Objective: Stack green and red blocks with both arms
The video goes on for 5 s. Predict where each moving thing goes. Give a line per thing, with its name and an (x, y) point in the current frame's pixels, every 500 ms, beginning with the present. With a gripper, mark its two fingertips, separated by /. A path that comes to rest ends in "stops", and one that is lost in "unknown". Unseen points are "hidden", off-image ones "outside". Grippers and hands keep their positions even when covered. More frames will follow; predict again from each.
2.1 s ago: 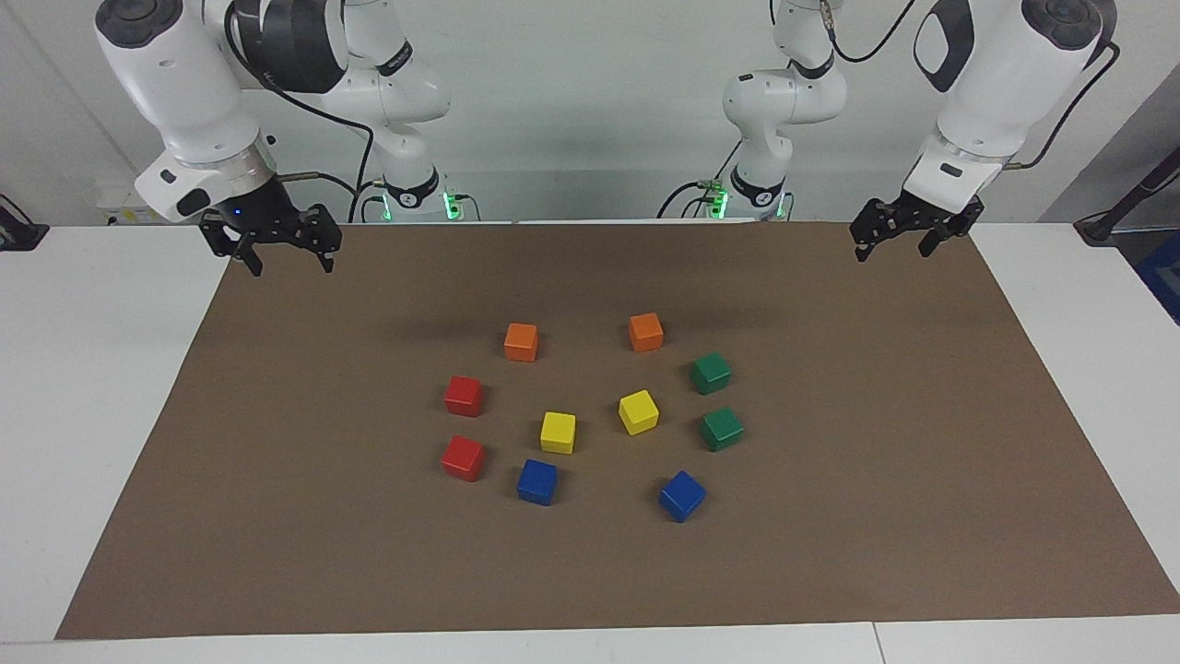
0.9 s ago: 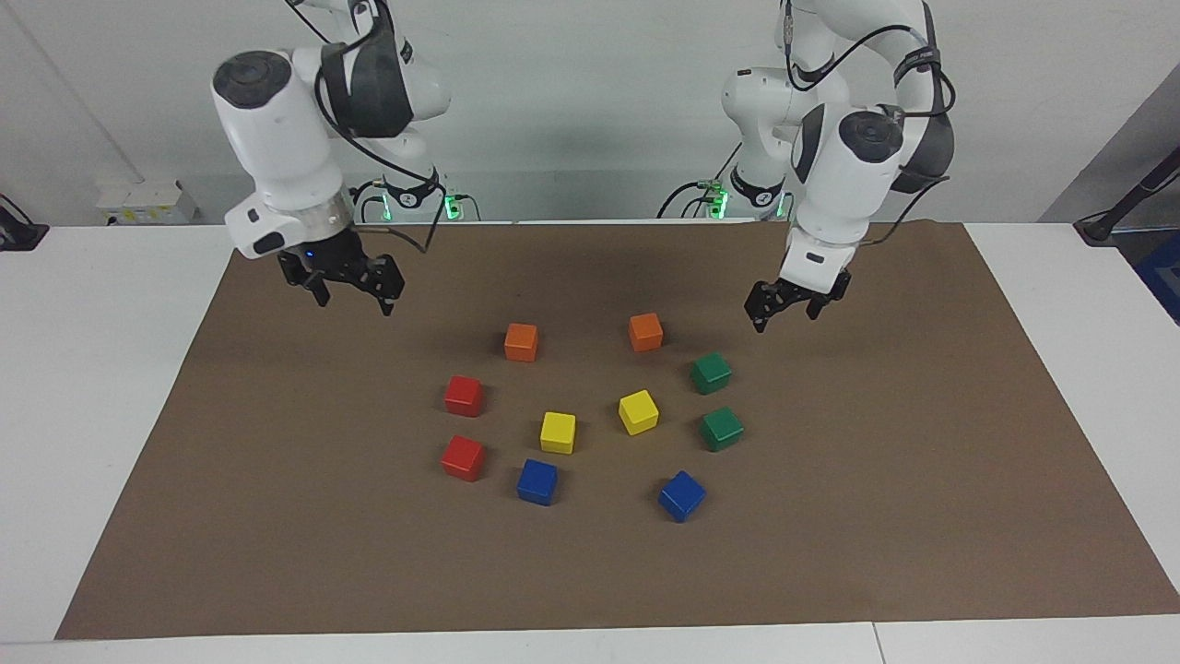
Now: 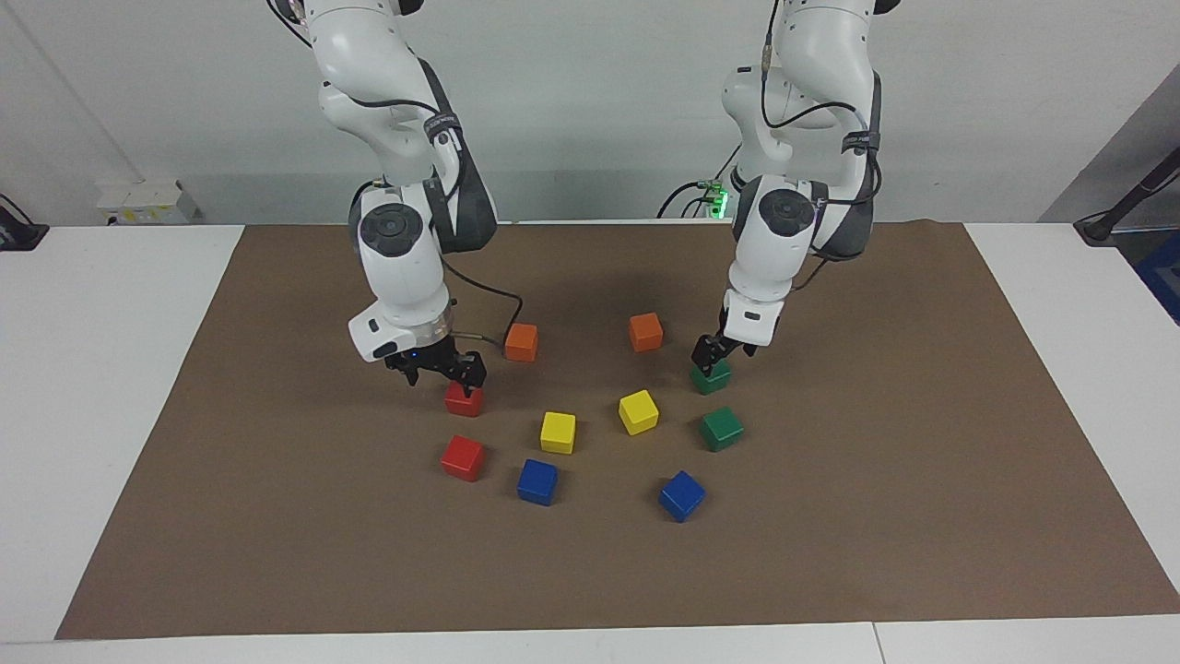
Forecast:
red block: (463, 397) (462, 397) (455, 397) (442, 396) (356, 395) (323, 399) (299, 407) stops
green block: (710, 373) (710, 372) (723, 369) (858, 372) (863, 391) stops
robot's left gripper: (703, 376)/(741, 356) (690, 384)/(730, 367) (720, 376)/(744, 365) (850, 374)/(879, 371) (848, 393)/(876, 392) (840, 394)/(887, 390) (780, 414)/(822, 391) (725, 441)/(761, 413) (723, 443)/(757, 414) (717, 444)/(751, 416) (705, 446)/(737, 418)
robot's right gripper: (420, 383)/(471, 393) (433, 384)/(481, 392) (444, 390)/(473, 395) (440, 392)/(468, 396) (338, 388)/(369, 390) (280, 396)/(311, 395) (281, 402)/(320, 401) (276, 392)/(333, 392) (374, 412)/(429, 422) (405, 443)/(457, 459) (429, 449)/(480, 464)

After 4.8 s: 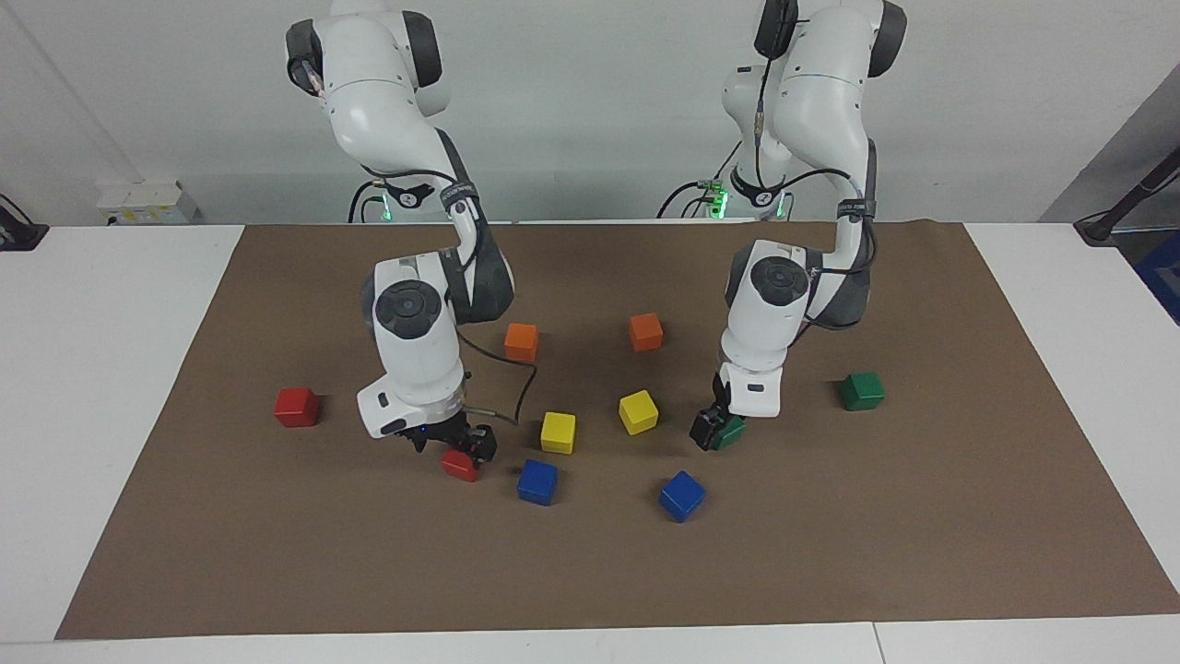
red block: (463, 457) (463, 459) (459, 458) (444, 452) (356, 417) (271, 384) (280, 395) stops
green block: (725, 428) (729, 424) (776, 399) (885, 360) (880, 365) (876, 371) stops
robot's left gripper: (707, 446)/(740, 418) (710, 443)/(733, 423) (780, 397)/(805, 383) (863, 363)/(893, 360) (856, 370)/(885, 369) (855, 375)/(883, 373) (853, 377)/(881, 375) (853, 377)/(881, 375) (854, 378)/(882, 375) (846, 375)/(895, 372) (861, 352)/(912, 349)
robot's right gripper: (421, 448)/(472, 463) (435, 455)/(486, 469) (443, 463)/(475, 472) (426, 456)/(456, 463) (278, 384)/(313, 385) (269, 400)/(302, 399) (274, 408)/(307, 407) (271, 406)/(303, 406) (265, 406)/(300, 406) (235, 361)/(295, 360) (257, 288)/(324, 280)

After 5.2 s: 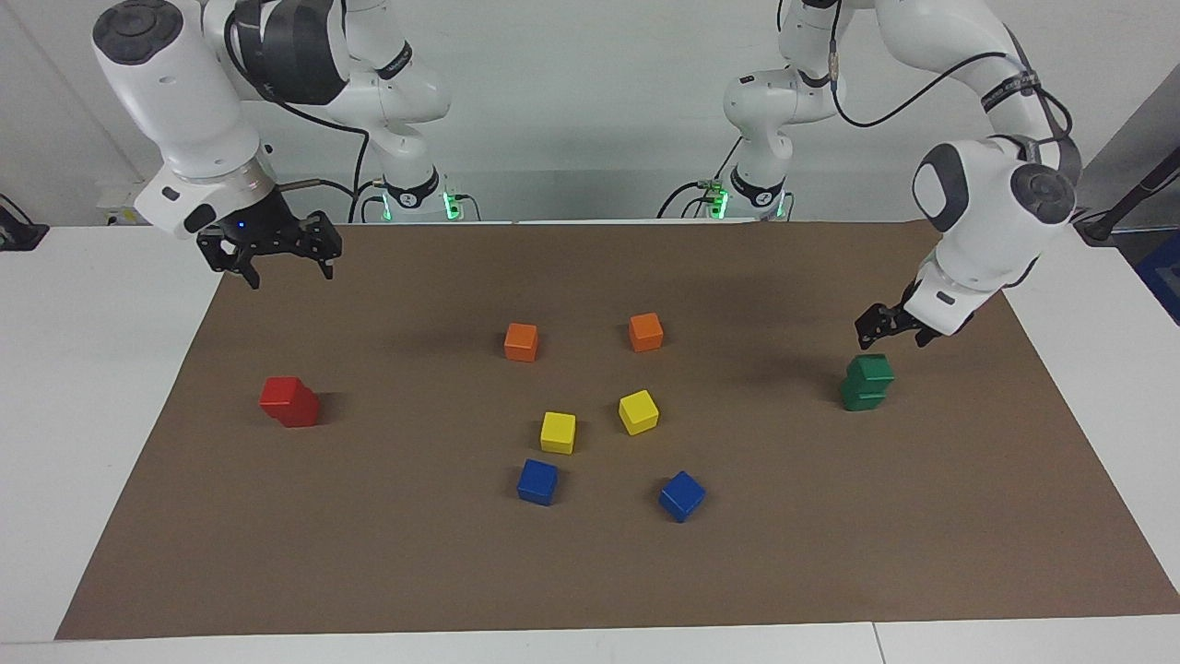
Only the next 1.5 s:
robot's left gripper: (874, 328)/(927, 324) (884, 268)/(941, 264) (873, 276)/(930, 273) (865, 278)/(922, 276)

